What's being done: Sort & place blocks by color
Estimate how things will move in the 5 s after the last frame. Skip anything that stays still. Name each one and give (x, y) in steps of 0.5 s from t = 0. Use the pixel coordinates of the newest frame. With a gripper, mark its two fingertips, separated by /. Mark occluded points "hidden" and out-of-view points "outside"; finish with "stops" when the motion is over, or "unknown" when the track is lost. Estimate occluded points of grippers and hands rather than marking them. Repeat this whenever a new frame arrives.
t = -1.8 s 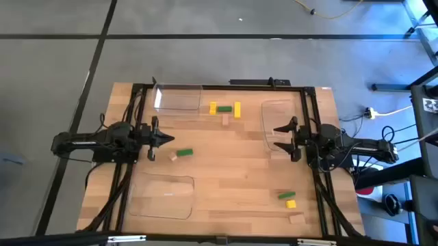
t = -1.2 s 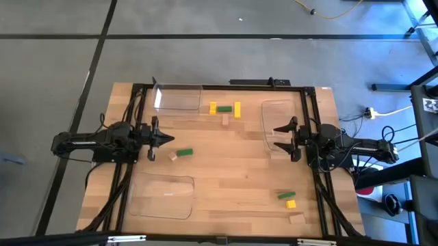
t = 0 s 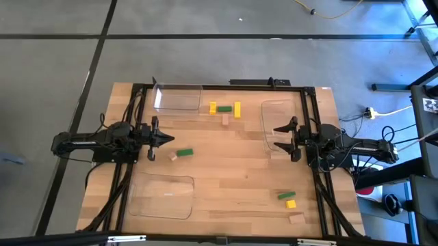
robot's right gripper: (274, 143)/(273, 130) (274, 143)/(273, 130) (274, 143)/(273, 130) (274, 143)/(273, 130) (274, 143)/(273, 130) (274, 143)/(273, 130) (310, 126)/(303, 112) (301, 116)/(296, 100) (261, 97)/(261, 85) (263, 148)/(261, 136) (292, 203)/(291, 188)

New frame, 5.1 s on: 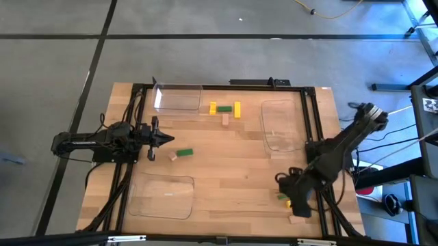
green cylinder block: (287, 195) hidden hidden hidden (244, 157) (249, 145) (257, 126) (266, 106) hidden hidden hidden
robot's right gripper: (290, 207)/(289, 192) (283, 202)/(283, 188) (281, 199)/(282, 188) (282, 190)/(282, 187) (249, 177)/(249, 175) (235, 139)/(235, 137) (235, 137)/(235, 134) (267, 104)/(268, 102) (280, 126)/(281, 125) (276, 130)/(277, 128) (275, 133)/(276, 131)

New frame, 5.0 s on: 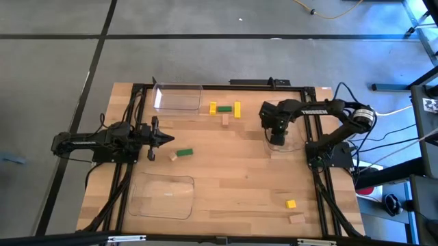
robot's left gripper: (175, 139)/(175, 139) (175, 139)/(175, 139) (175, 139)/(175, 139) (175, 139)/(175, 139) (175, 139)/(175, 139) (175, 139)/(175, 139) (175, 139)/(175, 139) (175, 139)/(175, 139) (175, 139)/(175, 139) (173, 136)/(173, 136) (165, 120)/(165, 120)
robot's right gripper: (275, 133)/(276, 131) (277, 133)/(278, 127) (280, 135)/(282, 124) (262, 135)/(264, 125) (256, 135)/(256, 123) stops

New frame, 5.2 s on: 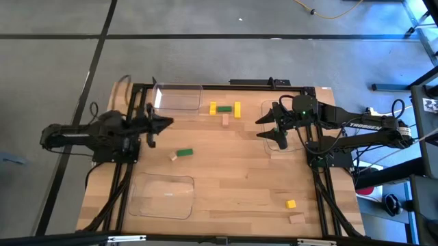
green rectangular block: (185, 152) (185, 152) (185, 152) hidden hidden hidden hidden hidden (198, 131) (217, 123) (222, 122)
small plain wooden cube: (173, 156) (173, 156) hidden (173, 156) (173, 156) (170, 156) (167, 155) (164, 153) (160, 152) stops
robot's left gripper: (175, 120)/(175, 121) (185, 135)/(186, 144) (188, 142)/(188, 153) (184, 146)/(184, 156) (180, 146)/(180, 156) (176, 148)/(176, 158) (176, 148)/(175, 157) (176, 146)/(175, 150) (198, 130)/(199, 133) (217, 126)/(218, 129) (222, 127)/(222, 130)
robot's right gripper: (257, 135)/(256, 123) (257, 135)/(256, 123) (257, 135)/(256, 124) (257, 135)/(256, 124) (257, 135)/(256, 124) (257, 135)/(256, 124) (257, 135)/(256, 123) (256, 133)/(255, 121) (245, 127)/(244, 115) (225, 128)/(224, 116) (219, 123)/(219, 114)

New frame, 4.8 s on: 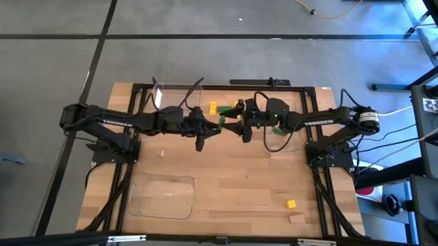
green rectangular block: (221, 123) (223, 120) (223, 122) (259, 125) (281, 128) hidden hidden hidden hidden hidden hidden
robot's left gripper: (220, 127)/(221, 131) (222, 124)/(223, 127) (222, 123)/(222, 129) (201, 112)/(201, 120) (192, 105)/(192, 113) (192, 103)/(193, 111) stops
robot's right gripper: (221, 125)/(219, 115) (220, 121)/(219, 114) (221, 122)/(220, 118) (255, 121)/(256, 117) (277, 131)/(280, 128) (278, 141)/(280, 138) stops

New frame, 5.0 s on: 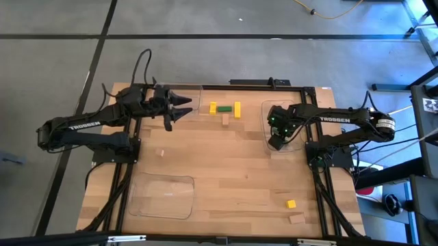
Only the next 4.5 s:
robot's left gripper: (192, 100)/(192, 108) (191, 97)/(191, 105) (202, 92)/(205, 98) (180, 130)/(180, 138) (161, 146)/(158, 154) (164, 147)/(160, 155) (163, 147)/(159, 157) (162, 148)/(158, 158) (163, 150)/(161, 155) (181, 138)/(181, 143)
robot's right gripper: (275, 142)/(281, 135) (274, 132)/(279, 124) (257, 108)/(262, 100) stops

